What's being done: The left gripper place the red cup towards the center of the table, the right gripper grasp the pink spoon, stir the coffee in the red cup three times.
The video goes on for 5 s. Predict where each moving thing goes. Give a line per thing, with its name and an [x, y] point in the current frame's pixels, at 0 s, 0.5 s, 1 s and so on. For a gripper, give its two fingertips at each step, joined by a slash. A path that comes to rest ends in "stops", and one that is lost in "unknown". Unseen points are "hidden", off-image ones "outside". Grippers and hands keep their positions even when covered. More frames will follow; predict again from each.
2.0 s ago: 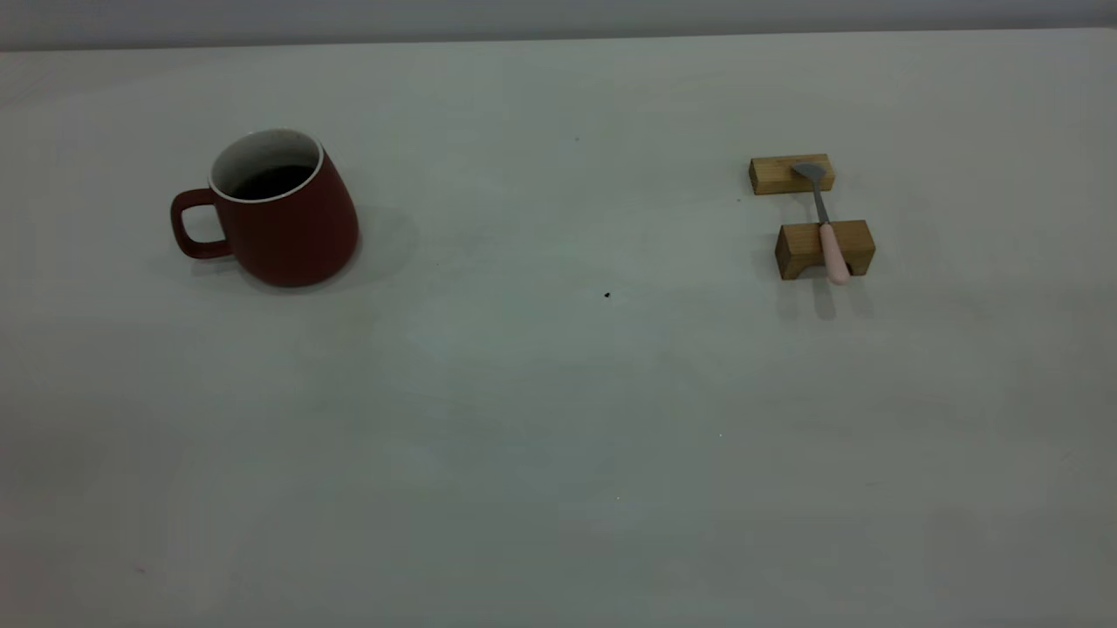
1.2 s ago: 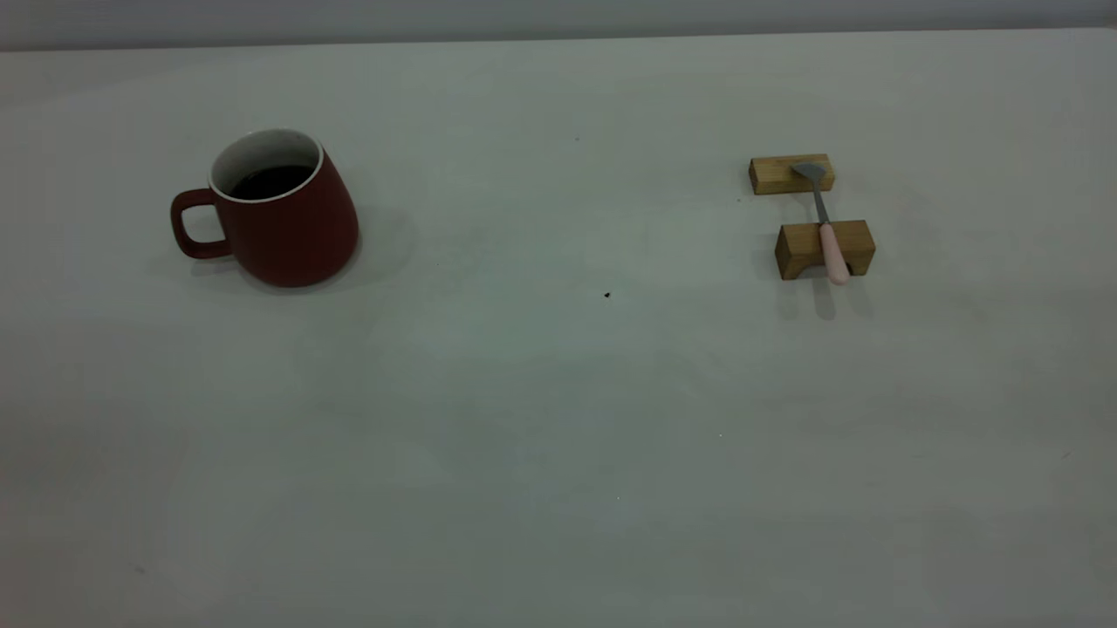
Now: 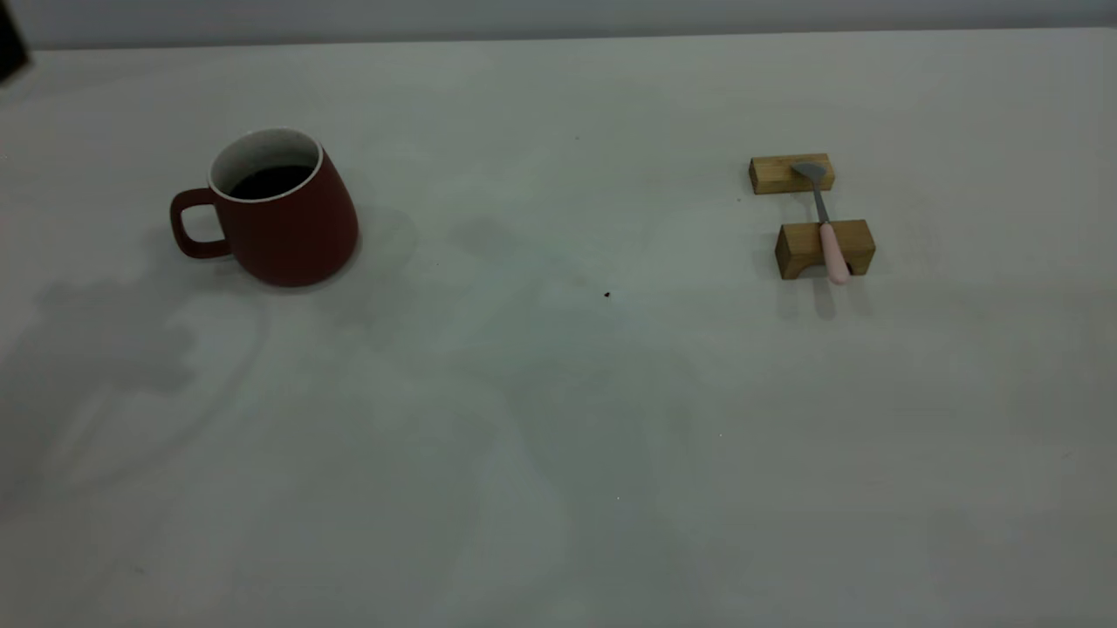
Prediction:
red cup: [272, 209] [272, 209] [272, 209] [328, 212] [401, 216] [510, 220] [524, 220] stops
robot's left gripper: outside [139, 110]/[165, 159] [166, 172]/[180, 222] [225, 179]/[233, 232] [344, 184]/[347, 242] [467, 189]/[474, 252] [348, 83]/[367, 145] outside outside outside outside

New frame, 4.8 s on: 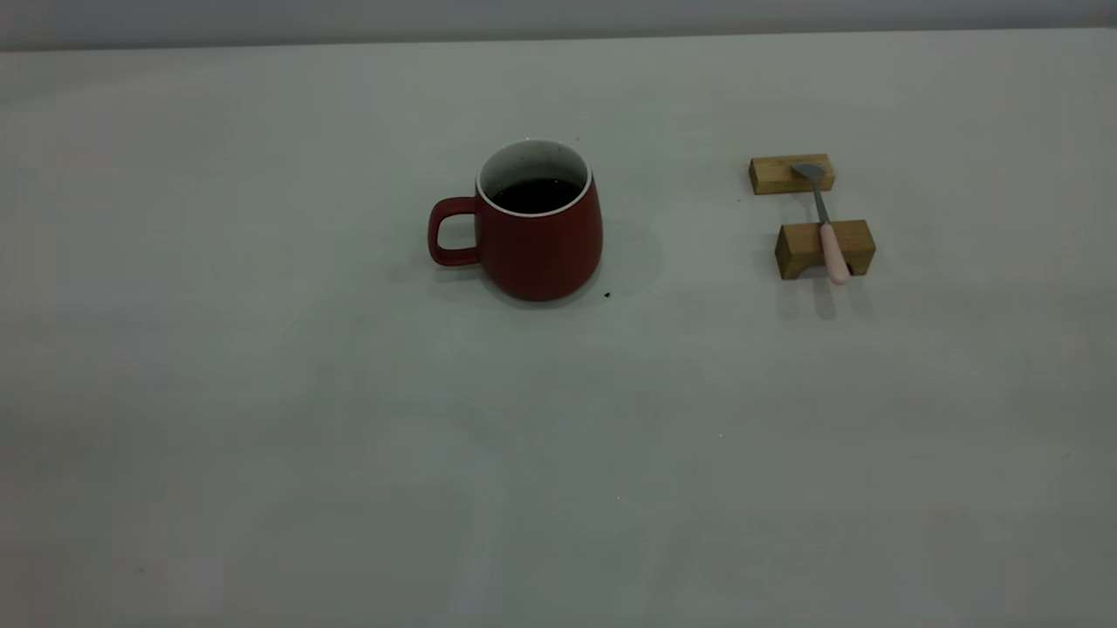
robot's right gripper: outside outside outside outside outside [1021, 150]/outside [877, 258]/[960, 245] [807, 260]/[883, 243] [811, 288]/[855, 279] [779, 55]/[800, 59] outside

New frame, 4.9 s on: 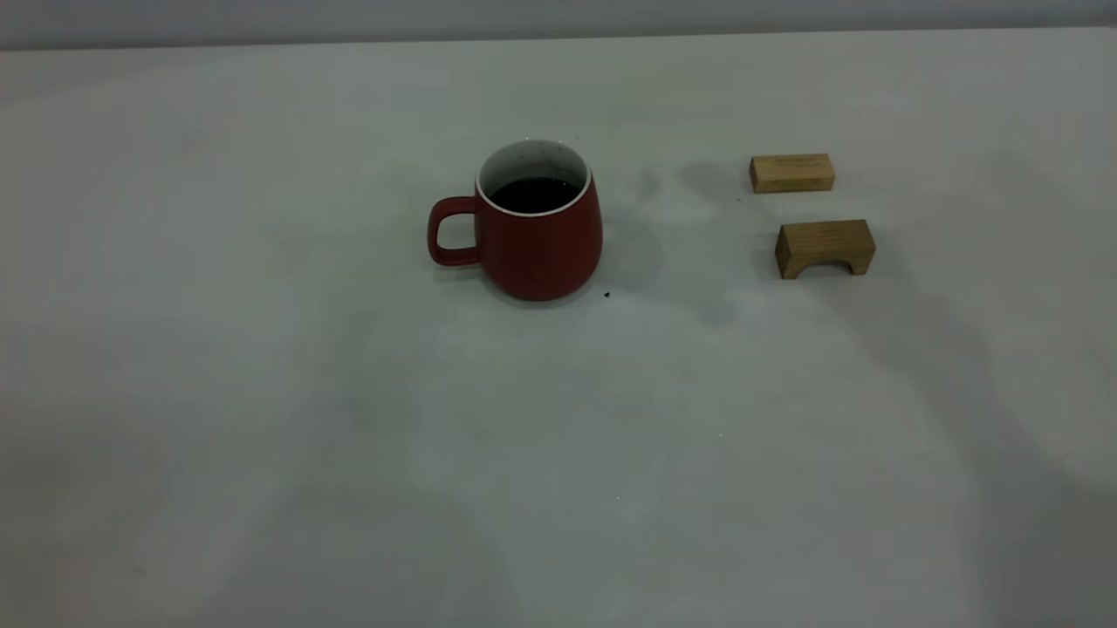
pink-handled spoon: hidden [490, 57] [520, 127] [521, 140] [514, 150] [523, 162] [532, 174] [526, 187] [519, 200] stops
robot's right gripper: outside outside [452, 62]/[447, 74] [495, 65]/[492, 77] [503, 62]/[502, 76] [474, 66]/[473, 82] [482, 103]/[484, 120] [508, 98]/[544, 172] outside outside outside

